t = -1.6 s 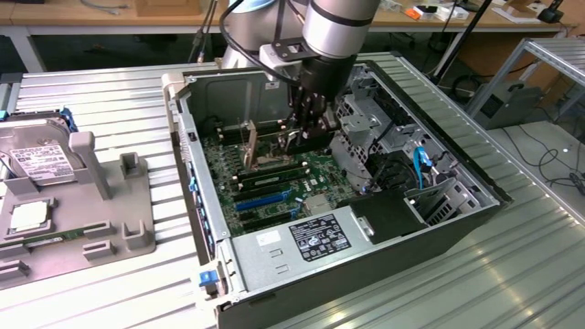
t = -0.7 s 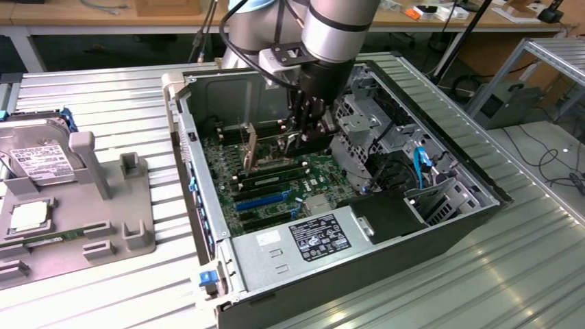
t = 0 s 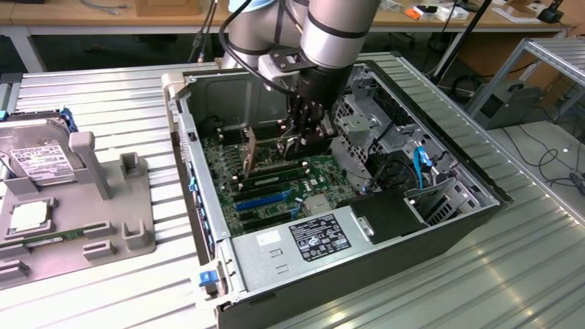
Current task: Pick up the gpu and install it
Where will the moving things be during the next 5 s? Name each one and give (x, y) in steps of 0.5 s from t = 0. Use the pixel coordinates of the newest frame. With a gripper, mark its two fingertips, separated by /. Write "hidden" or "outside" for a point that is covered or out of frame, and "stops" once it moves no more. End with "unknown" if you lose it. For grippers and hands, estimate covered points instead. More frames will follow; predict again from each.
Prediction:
graphics card: (290, 148) (287, 150) (285, 153) (283, 158) (280, 162) (277, 166) (275, 171) (273, 175) (271, 179) (268, 183) (267, 186)
gripper: (295, 139)/(299, 147) (293, 141)/(297, 148) (291, 141)/(295, 149) (289, 145)/(293, 153) (291, 150)/(294, 158) (284, 154)/(287, 161) (281, 161)/(284, 168) (276, 167)/(279, 175) (273, 172)/(276, 180) (269, 176)/(273, 184) (268, 179)/(271, 188)

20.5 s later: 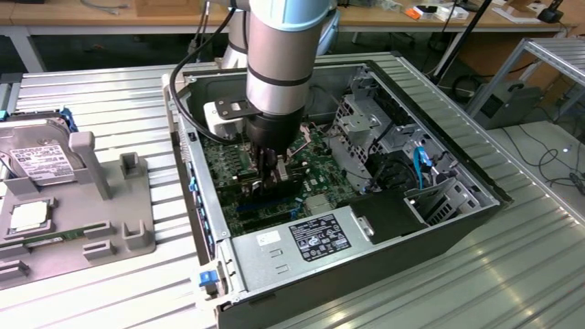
gripper: (262, 183)/(265, 191) (260, 179)/(267, 195) (261, 175)/(268, 192) (263, 167)/(265, 170) (272, 165)/(272, 166) (274, 165)/(274, 165) (274, 165)/(274, 165) (251, 174)/(251, 174) (247, 178)/(247, 179) stops

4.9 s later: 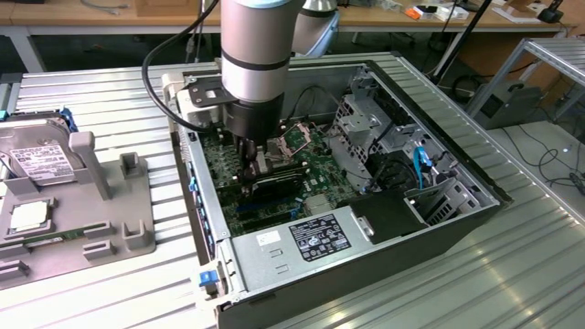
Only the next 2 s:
gripper: (246, 181)/(247, 182) (244, 184)/(244, 185) (243, 188)/(243, 189) (245, 181)/(245, 182) (265, 174)/(265, 174)

